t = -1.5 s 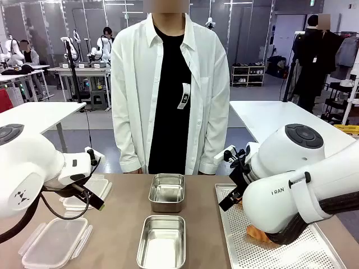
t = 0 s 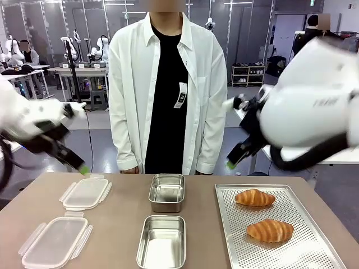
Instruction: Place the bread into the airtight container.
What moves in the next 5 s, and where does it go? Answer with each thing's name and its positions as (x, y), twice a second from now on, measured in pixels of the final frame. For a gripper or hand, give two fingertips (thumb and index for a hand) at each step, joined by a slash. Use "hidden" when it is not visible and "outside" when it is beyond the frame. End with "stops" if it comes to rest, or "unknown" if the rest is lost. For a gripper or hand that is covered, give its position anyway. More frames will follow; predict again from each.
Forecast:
robot's left gripper: (88, 176)/(71, 165) (11, 139)/(2, 131) outside stops
robot's right gripper: (249, 158)/(228, 169) (303, 130)/(285, 140) (337, 131)/(323, 142) (335, 132)/(321, 142) (317, 136)/(314, 154) (280, 158)/(291, 182) (273, 184)/(280, 207) (270, 197)/(277, 219) (270, 203)/(277, 225) (270, 213)/(277, 234) (270, 221)/(276, 240)

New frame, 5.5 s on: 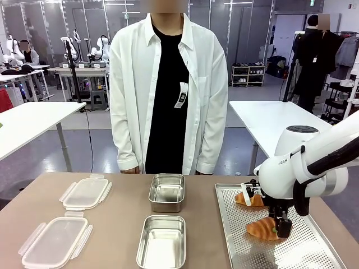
large croissant: (269, 229) (266, 211) (250, 200) (222, 203) (193, 215) (169, 224) (169, 225) (166, 228) (166, 233) (166, 239) (169, 245)
robot's right gripper: (272, 225)/(274, 234) (269, 211)/(271, 216) (260, 194)/(261, 199) (212, 203)/(210, 209) (178, 219)/(175, 225) (175, 221)/(172, 227) (175, 224)/(171, 230) (173, 226)/(165, 228) (174, 233)/(165, 233) (180, 235)/(153, 234) (181, 234)/(153, 234)

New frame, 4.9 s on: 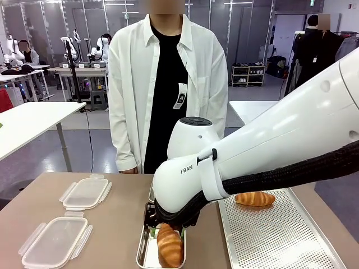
clear plastic snap lid: (56, 242) (56, 242) (56, 242) (56, 242) (56, 242) (56, 242) (56, 242) (56, 242) (54, 242) (161, 217) (162, 233)
hand on the left: (137, 174)/(133, 182) (138, 174)/(134, 182) (139, 174)/(134, 182) (140, 174)/(135, 182) (141, 174)/(136, 182) (146, 172)/(142, 180) (137, 180)/(131, 186) (99, 208)/(84, 211) (91, 230)/(75, 236) (135, 199)/(129, 211) (142, 217)/(135, 234)
hand on the right: outside outside outside outside outside outside (200, 178)/(201, 185) (191, 183)/(188, 194) (190, 201)/(188, 212) (181, 206)/(187, 227) (181, 222)/(189, 241)
robot's right gripper: (179, 235)/(154, 234) (182, 234)/(152, 233) (182, 234)/(152, 233) (182, 234)/(152, 233) (182, 229)/(152, 228) (226, 178)/(200, 179) (280, 160)/(262, 167) (287, 162)/(274, 170) outside outside outside

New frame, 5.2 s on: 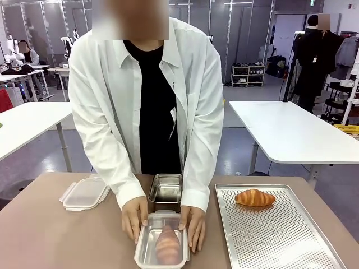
hand on the left: (145, 225)/(137, 243) (148, 242)/(137, 260) (161, 268)/(151, 268) (124, 215)/(125, 223) (137, 185)/(139, 192) (163, 161)/(163, 166) (149, 165)/(149, 170) (136, 169)/(134, 174) (135, 170)/(133, 175) stops
hand on the right: (181, 229)/(190, 246) (161, 216)/(164, 234) (156, 225)/(158, 237) (249, 157)/(254, 166) (249, 156)/(253, 163) (227, 171)/(229, 177) (208, 174)/(210, 180) (188, 177)/(191, 184) (191, 177)/(194, 183) (194, 176)/(196, 183) (196, 176)/(198, 183)
robot's right gripper: outside outside outside outside outside (315, 144)/(318, 164) (276, 167)/(285, 186) (274, 171)/(282, 189) (273, 171)/(282, 190) (258, 177)/(264, 194) (253, 178)/(258, 192)

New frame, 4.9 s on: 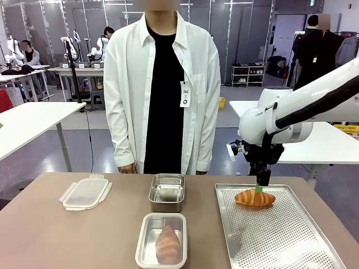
golden croissant: (255, 198) (255, 198) (255, 198) (255, 192) (255, 184) (248, 176) (208, 168) (176, 173) (175, 174) (173, 176) (172, 178)
robot's right gripper: (252, 176)/(258, 192) (252, 184)/(257, 198) (252, 191)/(255, 204) (252, 195)/(254, 203) (255, 190)/(256, 196) (250, 173)/(250, 179) (208, 165)/(207, 171) (177, 170)/(174, 177) (176, 171)/(173, 178) (177, 171)/(173, 178) (173, 175)/(165, 180)

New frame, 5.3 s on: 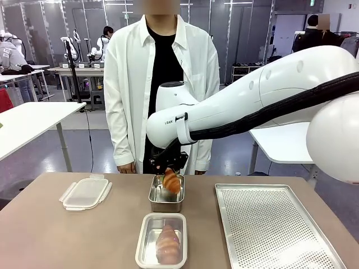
golden croissant: (171, 180) (171, 186) (169, 187) (171, 193) stops
clear plastic snap lid: (86, 193) (86, 193) (86, 193) (86, 193) (86, 193) (86, 193) (86, 193) (86, 193) (97, 192) (126, 190) (155, 188)
hand on the left: (134, 171)/(131, 177) (134, 171)/(131, 177) (134, 171)/(131, 177) (134, 171)/(131, 177) (134, 171)/(132, 177) (135, 171)/(132, 177) (136, 168)/(133, 175) (126, 175)/(117, 181) (117, 186)/(105, 191) (133, 184)/(121, 189) (149, 181)/(136, 188)
hand on the right: (195, 175)/(197, 182) (195, 175)/(197, 182) (195, 175)/(197, 182) (195, 175)/(197, 182) (195, 175)/(197, 182) (195, 175)/(197, 182) (195, 175)/(197, 181) (190, 173)/(192, 179) (182, 169)/(185, 176) (183, 173)/(188, 183) (183, 178)/(192, 190)
robot's right gripper: (174, 179)/(164, 181) (176, 184)/(164, 185) (178, 184)/(159, 185) (180, 182)/(158, 184) (180, 182)/(158, 184) (180, 182)/(158, 184) (184, 172)/(161, 174) (228, 152)/(205, 153) (311, 152)/(293, 155) (354, 164)/(338, 166) (351, 162)/(335, 165)

